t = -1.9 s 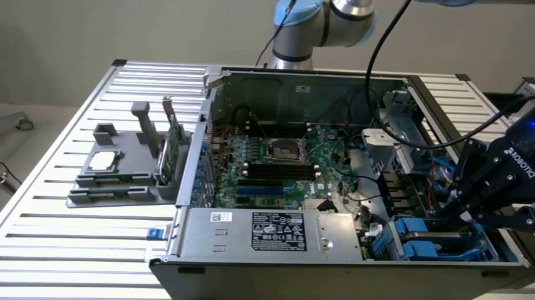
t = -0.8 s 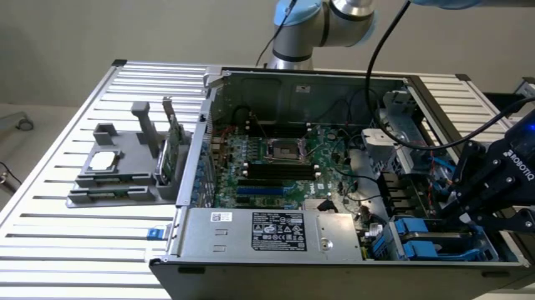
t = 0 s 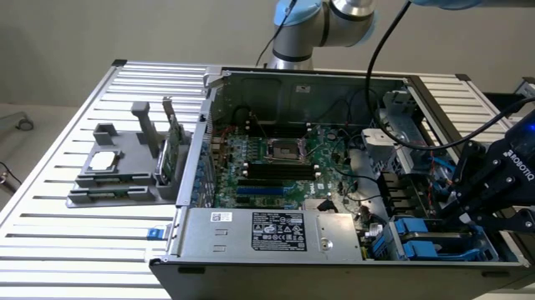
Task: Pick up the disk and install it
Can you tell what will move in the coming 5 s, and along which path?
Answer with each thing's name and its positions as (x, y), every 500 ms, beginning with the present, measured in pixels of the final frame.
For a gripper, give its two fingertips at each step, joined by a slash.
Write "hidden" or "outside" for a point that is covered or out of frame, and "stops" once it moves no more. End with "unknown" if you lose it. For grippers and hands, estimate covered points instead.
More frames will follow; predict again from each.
gripper: (448, 223)/(446, 219) (449, 226)/(444, 216) (451, 227)/(444, 213) (452, 224)/(444, 210) (452, 221)/(444, 207) (447, 222)/(439, 207) (437, 224)/(430, 209) stops

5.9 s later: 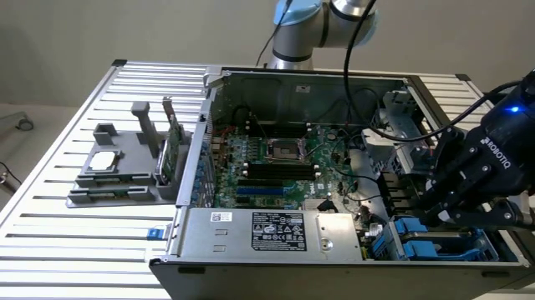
gripper: (427, 222)/(421, 207) (420, 214)/(414, 200) (420, 202)/(414, 188) (422, 198)/(416, 185) (429, 198)/(422, 185) (433, 198)/(427, 185) stops

